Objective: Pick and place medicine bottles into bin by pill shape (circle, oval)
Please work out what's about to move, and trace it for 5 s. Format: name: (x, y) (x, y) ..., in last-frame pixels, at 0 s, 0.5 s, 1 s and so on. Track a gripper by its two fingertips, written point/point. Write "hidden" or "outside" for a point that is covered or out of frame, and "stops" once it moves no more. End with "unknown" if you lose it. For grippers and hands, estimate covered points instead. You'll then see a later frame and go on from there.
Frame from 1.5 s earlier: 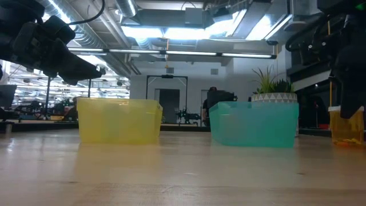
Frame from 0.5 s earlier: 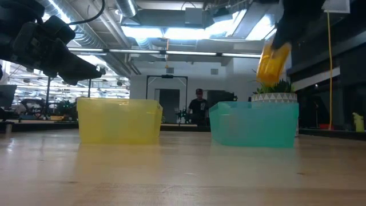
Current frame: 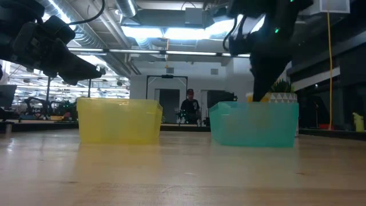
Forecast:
robot's right gripper: (256, 99)/(256, 99) (251, 112)/(254, 110) (243, 98)/(247, 96) (293, 52)/(291, 59) outside outside outside outside outside outside outside

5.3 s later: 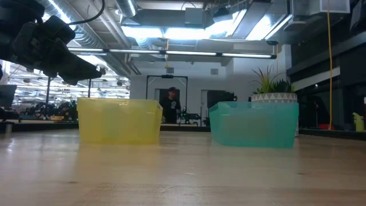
amber pill bottle with white cap: (365, 113) (314, 55) (250, 68) (242, 98) (237, 116) hidden hidden hidden hidden hidden hidden
robot's right gripper: outside (322, 39)/(315, 47) (246, 52)/(251, 58) (234, 98)/(242, 99) (223, 99)/(233, 100) (233, 95)/(242, 95) (305, 35)/(303, 44) outside outside outside outside

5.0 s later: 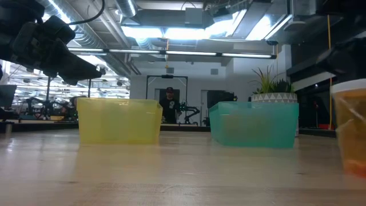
amber bottle with orange pills: (363, 128) (346, 128) (335, 127) (318, 128) (311, 126) (283, 79) (268, 64) (253, 97) (242, 106) (241, 123) (243, 127)
robot's right gripper: outside outside/(338, 113) outside/(317, 117) (334, 103)/(292, 110) (326, 104)/(291, 110) (289, 52)/(269, 66) (268, 47)/(267, 45) (249, 87)/(250, 83) (233, 97)/(236, 96) (233, 98)/(237, 95) (235, 85)/(238, 84)

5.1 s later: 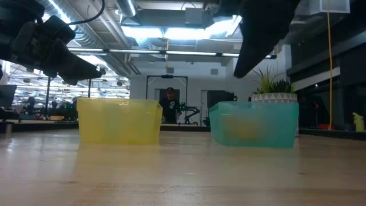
robot's right gripper: (237, 77)/(241, 77) (237, 62)/(247, 65) (227, 59)/(244, 65) (218, 61)/(239, 69) (220, 68)/(244, 78) (236, 85)/(264, 94) (237, 87)/(264, 94) (232, 87)/(259, 94) (220, 80)/(248, 87) (225, 82)/(255, 87) (234, 109)/(264, 110)

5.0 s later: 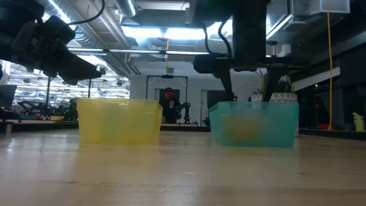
amber bottle with orange pills: (244, 128) (244, 128) (244, 128) (246, 128) (249, 128) (252, 128) (250, 128) (250, 126) (245, 108) (229, 68) (214, 28)
robot's right gripper: (234, 109)/(264, 110) (238, 112)/(267, 112) (240, 117)/(269, 116) (236, 123)/(264, 123) (240, 126)/(266, 125) (239, 130)/(266, 128) (236, 140)/(263, 140) (239, 139)/(261, 140) (234, 117)/(255, 116) (212, 56)/(231, 60) (189, 0)/(207, 13)

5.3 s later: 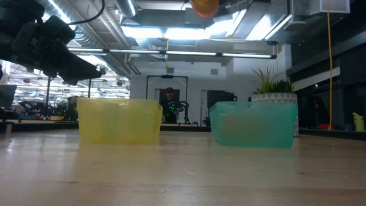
amber bottle with orange pills: (205, 4) hidden hidden hidden (218, 36) (219, 89) (204, 99) (199, 103) (196, 129) (193, 129) (189, 129)
robot's right gripper: (187, 0)/(204, 10) outside outside outside (192, 25)/(213, 35) (198, 88)/(219, 93) (183, 104)/(203, 103) (178, 102)/(199, 105) (178, 121)/(199, 121) (174, 124)/(199, 123) (174, 124)/(199, 123)

